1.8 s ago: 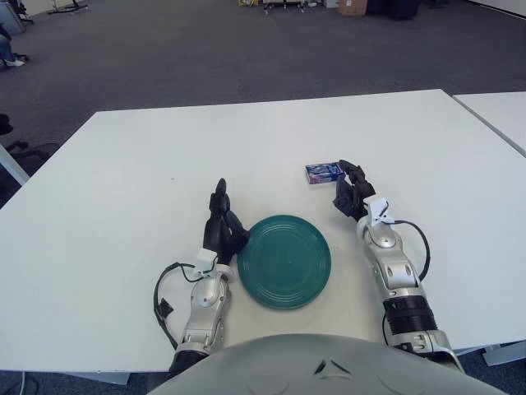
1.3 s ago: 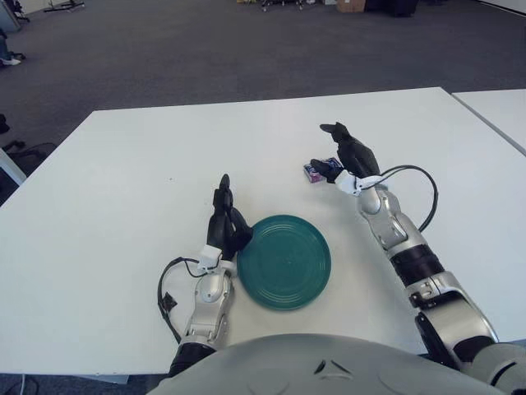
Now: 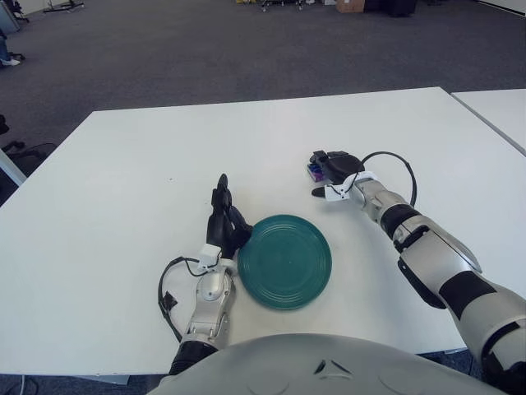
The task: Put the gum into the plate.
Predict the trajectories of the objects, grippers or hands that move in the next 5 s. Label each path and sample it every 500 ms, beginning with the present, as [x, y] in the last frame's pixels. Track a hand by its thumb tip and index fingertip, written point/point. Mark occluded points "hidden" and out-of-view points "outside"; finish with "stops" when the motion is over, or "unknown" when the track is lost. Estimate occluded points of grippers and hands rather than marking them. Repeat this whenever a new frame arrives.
blue and purple gum pack: [325, 169] [334, 169] [336, 171] [336, 172] [335, 172] [331, 174] [313, 172] [292, 168] [284, 202] [287, 234] [287, 250]
left robot hand: [231, 207]/[224, 174] [230, 207]/[223, 175] [229, 207]/[222, 175] [228, 207]/[221, 176] [226, 207]/[220, 176] [225, 208]/[219, 177] [224, 209]/[218, 177] [223, 209]/[218, 178] [221, 211]/[217, 179] [224, 218]/[218, 186] [224, 219]/[217, 186]
right robot hand: [313, 193]/[311, 160] [319, 191]/[320, 161] [321, 190]/[322, 163] [319, 190]/[321, 163] [316, 190]/[320, 163] [312, 191]/[315, 165] [296, 193]/[294, 163] [279, 195]/[269, 160] [279, 239]/[257, 200] [290, 274]/[260, 237] [294, 292]/[259, 256]

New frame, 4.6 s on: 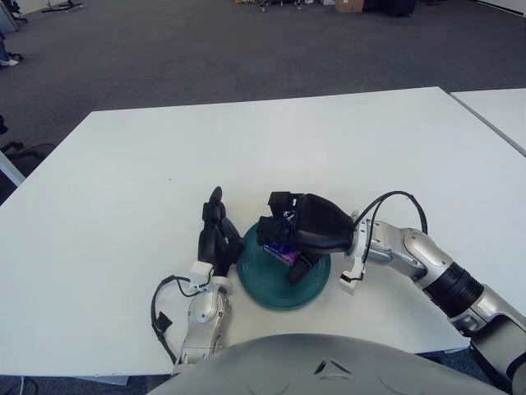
blue and purple gum pack: [288, 239] [287, 253] [288, 250] [289, 247] [290, 248] [289, 257] stops
right robot hand: [291, 279]/[261, 242] [294, 295]/[259, 260] [296, 292]/[261, 257] [298, 289]/[262, 254] [299, 285]/[263, 250] [296, 280]/[260, 242] [297, 280]/[256, 235] [301, 247]/[269, 199] [308, 197]/[304, 174] [315, 186]/[321, 169] [321, 187]/[329, 169]

